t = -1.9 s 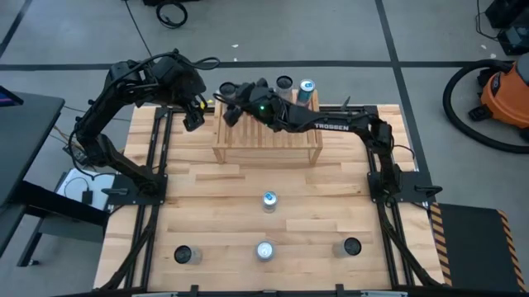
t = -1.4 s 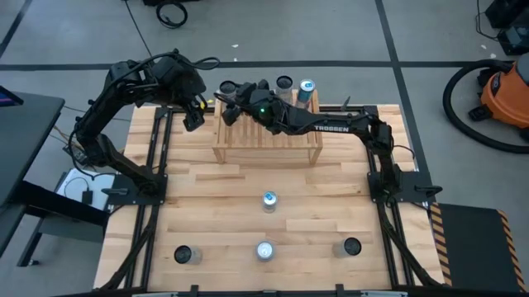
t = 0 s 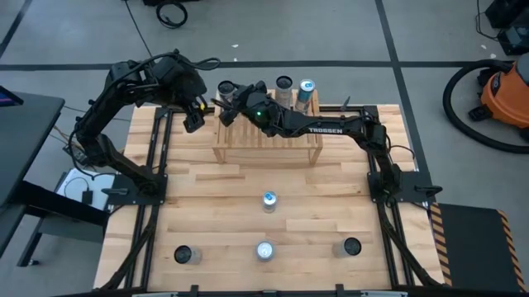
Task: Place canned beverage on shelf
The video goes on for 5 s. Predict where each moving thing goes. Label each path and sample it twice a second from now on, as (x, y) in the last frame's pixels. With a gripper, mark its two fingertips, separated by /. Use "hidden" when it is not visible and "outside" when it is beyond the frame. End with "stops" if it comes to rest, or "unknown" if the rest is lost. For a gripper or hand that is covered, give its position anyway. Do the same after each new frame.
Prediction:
robot's left gripper: (199, 95)/(207, 113) (199, 95)/(207, 113) (199, 95)/(207, 113) (199, 95)/(207, 113) (199, 95)/(207, 114) (199, 96)/(208, 113) (200, 98)/(209, 115) (201, 105)/(210, 123) (184, 106)/(194, 124) stops
robot's right gripper: (223, 94)/(235, 85) (221, 96)/(234, 86) (221, 96)/(235, 84) (227, 89)/(241, 73) (259, 82)/(275, 63) (273, 94)/(287, 71) (280, 125)/(294, 98) (295, 156)/(305, 131) (288, 182)/(296, 158) (275, 199)/(281, 177) (273, 206)/(278, 184)

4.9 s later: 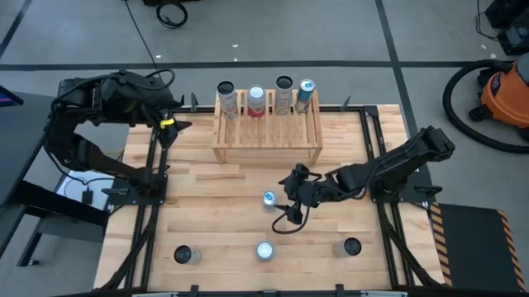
slim teal and silver can: (269, 202) (269, 202) (269, 202) (269, 201) (271, 193) (280, 161) (294, 130) (302, 121) (322, 114) (311, 121) (307, 119)
robot's right gripper: (274, 205)/(279, 183) (270, 209)/(274, 188) (265, 209)/(269, 189) (266, 205)/(269, 191) (267, 200)/(270, 187) (274, 163)/(280, 152) (289, 125)/(298, 114) (299, 118)/(308, 108) (315, 111)/(325, 102) (309, 118)/(318, 108) (303, 115)/(312, 106)

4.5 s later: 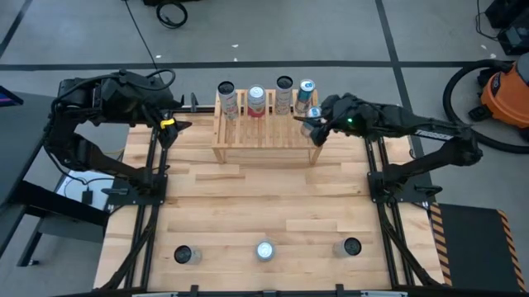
robot's right gripper: (309, 118)/(318, 108) (303, 115)/(312, 106) (301, 118)/(311, 107) (300, 115)/(311, 105) (300, 109)/(310, 98) (318, 126)/(323, 112) (309, 151)/(308, 133) (299, 161)/(294, 141) (307, 179)/(294, 157) (307, 184)/(303, 166) (334, 197)/(337, 179)

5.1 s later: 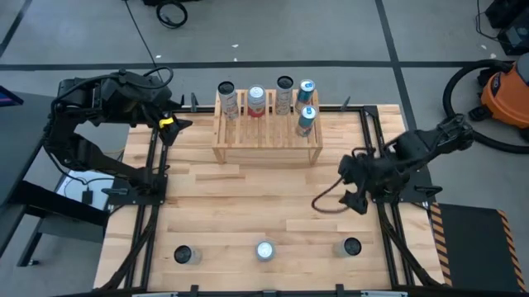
tall silver can with black top: (347, 247) (347, 247) (347, 247) (347, 247) (347, 247) (347, 247) (347, 247) (338, 234) (317, 203) (304, 173) (295, 144)
robot's left gripper: (181, 107)/(192, 122) (181, 107)/(192, 122) (181, 107)/(192, 122) (184, 108)/(196, 122) (189, 109)/(201, 123) (189, 110)/(201, 123) (190, 114)/(202, 129) (190, 114)/(202, 129) (190, 114)/(202, 129) (194, 115)/(205, 130) (202, 116)/(212, 133)
robot's right gripper: (339, 201)/(344, 184) (347, 229)/(353, 211) (354, 254)/(358, 233) (355, 258)/(358, 237) (353, 259)/(356, 239) (347, 256)/(351, 236) (349, 256)/(352, 238) (343, 249)/(347, 233) (324, 218)/(327, 202) (305, 166)/(309, 152) (295, 137)/(298, 123)

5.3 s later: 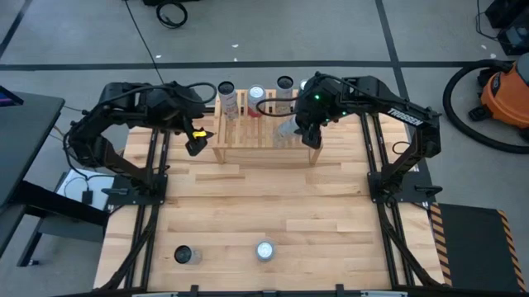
tall silver can with black top: (290, 126) (287, 126) (285, 125) (283, 117) stops
robot's right gripper: (295, 133)/(299, 118) (294, 128)/(296, 113) (293, 131)/(295, 117) (289, 124)/(292, 109) (288, 127)/(290, 113) (289, 124)/(292, 110) (292, 126)/(295, 113) (291, 127)/(294, 112) (289, 127)/(292, 112) (289, 127)/(291, 111) (284, 125)/(288, 107)

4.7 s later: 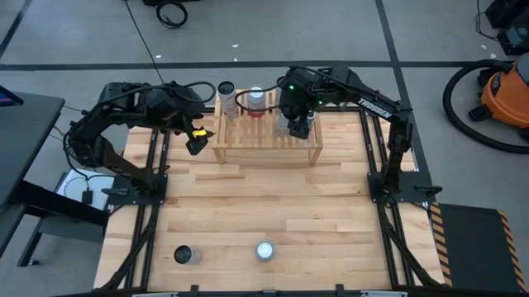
robot's left gripper: (202, 117)/(213, 134) (202, 117)/(213, 134) (203, 117)/(213, 134) (203, 116)/(213, 134) (205, 126)/(213, 145) (213, 143)/(219, 163) (221, 156)/(225, 177) (210, 162)/(214, 182) (216, 171)/(219, 190) (219, 167)/(224, 184) (222, 175)/(225, 192)
robot's right gripper: (288, 128)/(291, 111) (286, 124)/(289, 106) (291, 118)/(295, 100) (285, 130)/(284, 111) (285, 147)/(282, 128) (288, 153)/(285, 132) (306, 157)/(306, 134) (338, 157)/(338, 132) (338, 164)/(341, 138) (338, 163)/(341, 138) (338, 168)/(339, 142)

